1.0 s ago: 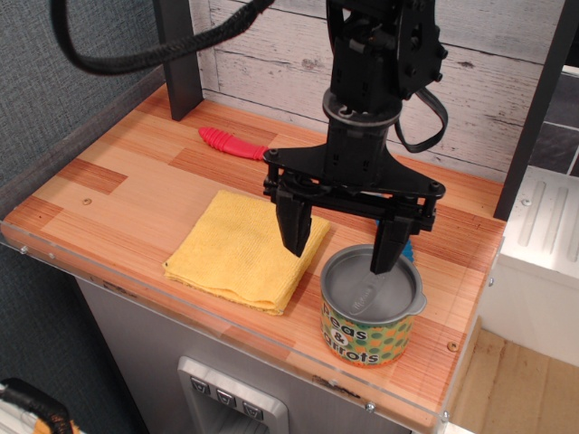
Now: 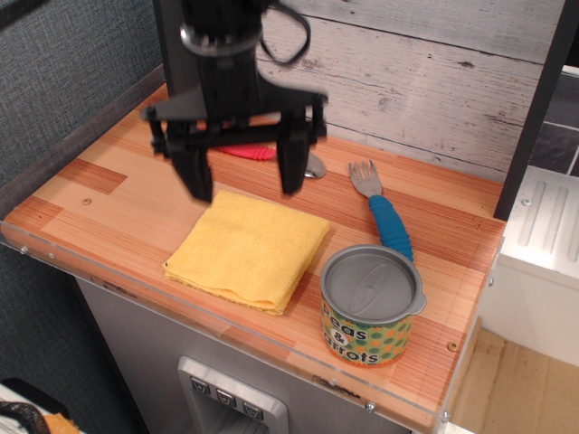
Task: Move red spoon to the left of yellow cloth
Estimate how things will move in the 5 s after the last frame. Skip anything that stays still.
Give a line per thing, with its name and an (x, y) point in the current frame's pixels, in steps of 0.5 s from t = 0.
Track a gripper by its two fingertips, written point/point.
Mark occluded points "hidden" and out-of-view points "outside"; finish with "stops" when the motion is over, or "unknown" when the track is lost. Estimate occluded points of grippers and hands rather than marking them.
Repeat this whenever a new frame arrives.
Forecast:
red-handled spoon: (262, 153) (262, 153) (262, 153) (262, 153) (262, 153) (263, 152) (263, 150) (250, 145) (236, 139) (163, 139) (145, 174)
black robot gripper: (205, 201)/(290, 193) (195, 168)/(261, 146) (206, 155)/(251, 123) (222, 151)/(253, 118) (232, 158)/(256, 128) (235, 160)/(254, 136) (237, 158)/(251, 140) (221, 147)/(240, 132) (204, 137)/(229, 125) (151, 138)/(180, 136) (147, 156)/(172, 162)

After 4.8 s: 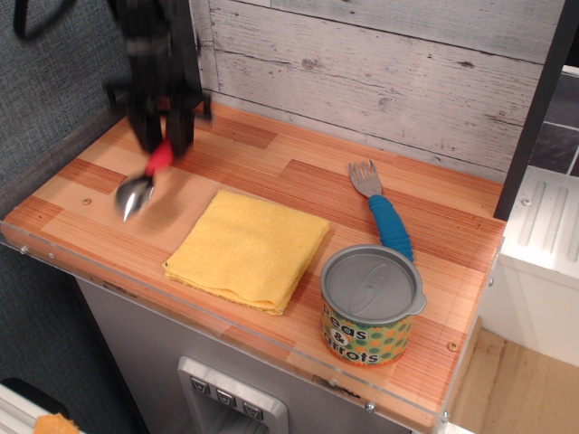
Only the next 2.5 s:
red-handled spoon: (152, 171) (136, 178) (125, 183) (129, 191) stops
black robot gripper: (152, 152)/(178, 157) (139, 163)/(162, 169) (131, 169)/(153, 176) (124, 168)/(160, 176) (124, 160)/(169, 166) (134, 138)/(188, 142)

